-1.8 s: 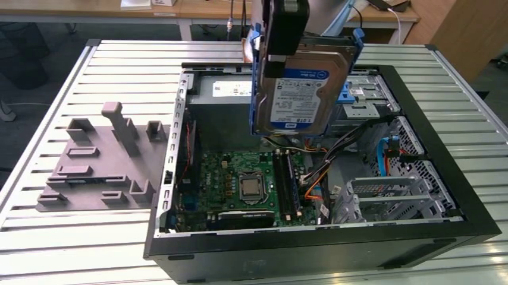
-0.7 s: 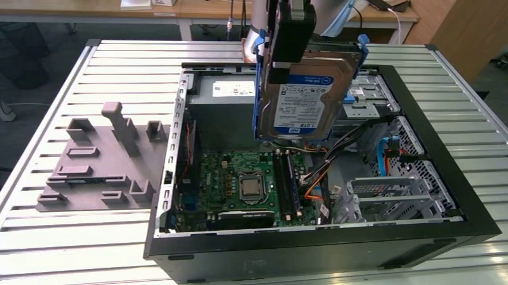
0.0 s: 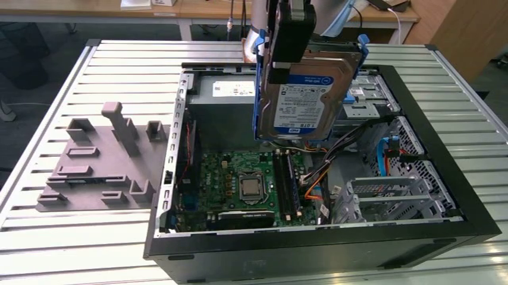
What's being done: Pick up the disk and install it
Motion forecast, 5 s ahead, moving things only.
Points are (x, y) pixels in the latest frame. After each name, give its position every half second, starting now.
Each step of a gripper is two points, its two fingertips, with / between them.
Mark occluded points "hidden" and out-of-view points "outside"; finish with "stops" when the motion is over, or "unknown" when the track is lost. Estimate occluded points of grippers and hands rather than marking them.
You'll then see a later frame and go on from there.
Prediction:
hard disk in blue caddy: (304, 92) (304, 92) (304, 92) (304, 93) (305, 94) (306, 97) (308, 102) (310, 107) (314, 110) (319, 112) (324, 112)
black two-finger gripper: (279, 83)/(278, 72) (279, 83)/(278, 72) (279, 83)/(278, 72) (279, 84)/(278, 73) (279, 85)/(278, 74) (279, 89)/(278, 77) (280, 95)/(279, 83) (281, 100)/(280, 88) (285, 103)/(284, 91) (291, 105)/(290, 93) (296, 105)/(295, 94)

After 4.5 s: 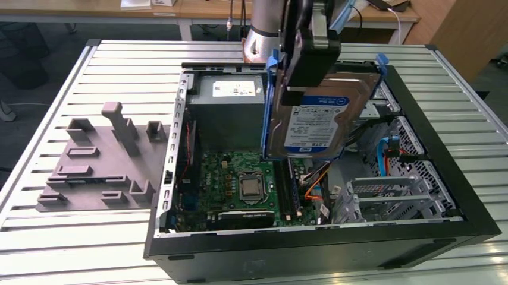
hard disk in blue caddy: (319, 112) (324, 112) (328, 115) (331, 122) (336, 127) (344, 130) (350, 130) (352, 131) (356, 132) (359, 133) (362, 134)
black two-finger gripper: (291, 105)/(290, 93) (296, 105)/(295, 94) (300, 108)/(298, 97) (302, 117)/(301, 105) (308, 122)/(306, 109) (316, 125)/(314, 112) (323, 126)/(321, 113) (325, 127)/(323, 114) (330, 128)/(328, 115) (334, 129)/(332, 116) (338, 130)/(335, 118)

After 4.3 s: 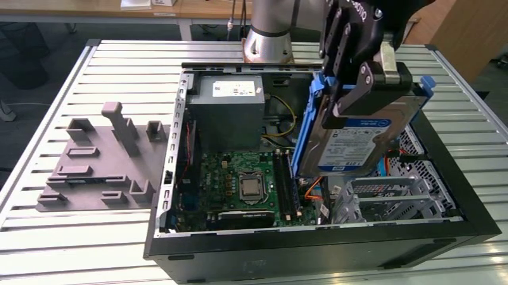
hard disk in blue caddy: (358, 132) (361, 134) (364, 135) (368, 136) (371, 137) (376, 139) (383, 140) (389, 140) (391, 140) (393, 142) (397, 144)
black two-finger gripper: (333, 128)/(330, 116) (336, 130)/(334, 117) (340, 131)/(337, 119) (343, 133)/(340, 120) (347, 134)/(344, 122) (353, 136)/(350, 123) (361, 136)/(358, 124) (368, 137)/(365, 124) (370, 137)/(366, 124) (373, 140)/(369, 127) (377, 142)/(373, 129)

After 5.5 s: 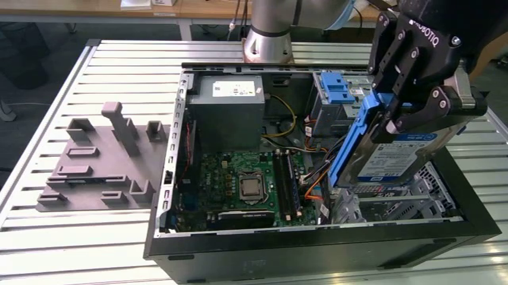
hard disk in blue caddy: (402, 145) (404, 145) (407, 145) (409, 145) (411, 146) (416, 146) (418, 146) (419, 147) (421, 147) (424, 148) (427, 148)
black two-finger gripper: (383, 142)/(379, 130) (385, 143)/(381, 130) (388, 143)/(384, 131) (391, 144)/(386, 131) (393, 144)/(388, 131) (397, 145)/(393, 132) (400, 145)/(396, 132) (402, 145)/(397, 132) (404, 145)/(399, 133) (408, 146)/(403, 133) (411, 147)/(407, 134)

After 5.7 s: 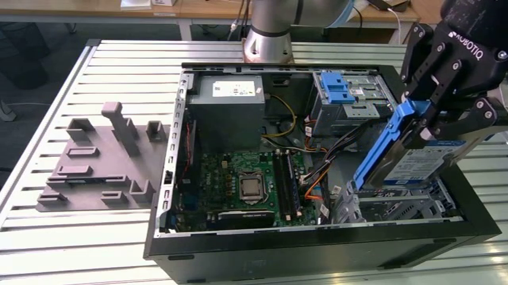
hard disk in blue caddy: (429, 150) (428, 151) (428, 152) (427, 154) (426, 155) (424, 156) (423, 157) (422, 159) (421, 160) stops
black two-finger gripper: (414, 148)/(409, 135) (413, 149)/(408, 137) (412, 151)/(407, 138) (411, 152)/(407, 139) (411, 153)/(406, 141) (410, 154)/(405, 142) (409, 155)/(404, 143) (408, 157)/(403, 144) (407, 158)/(402, 146) stops

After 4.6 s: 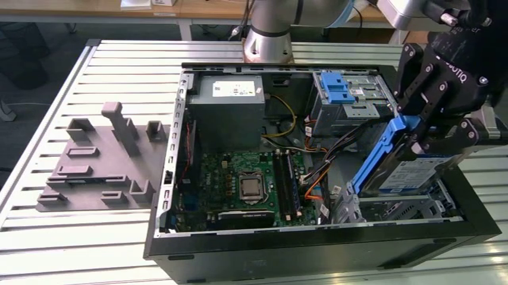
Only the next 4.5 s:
hard disk in blue caddy: (419, 162) (417, 163) (416, 164) (415, 165) (400, 180) (384, 196) (375, 205) stops
black two-finger gripper: (406, 160)/(401, 147) (404, 162)/(399, 149) (403, 163)/(398, 150) (402, 164)/(398, 151) (401, 165)/(394, 149) (400, 166)/(391, 146) (397, 167)/(388, 147) (392, 166)/(386, 152) (388, 166)/(384, 157) (384, 169)/(381, 162)

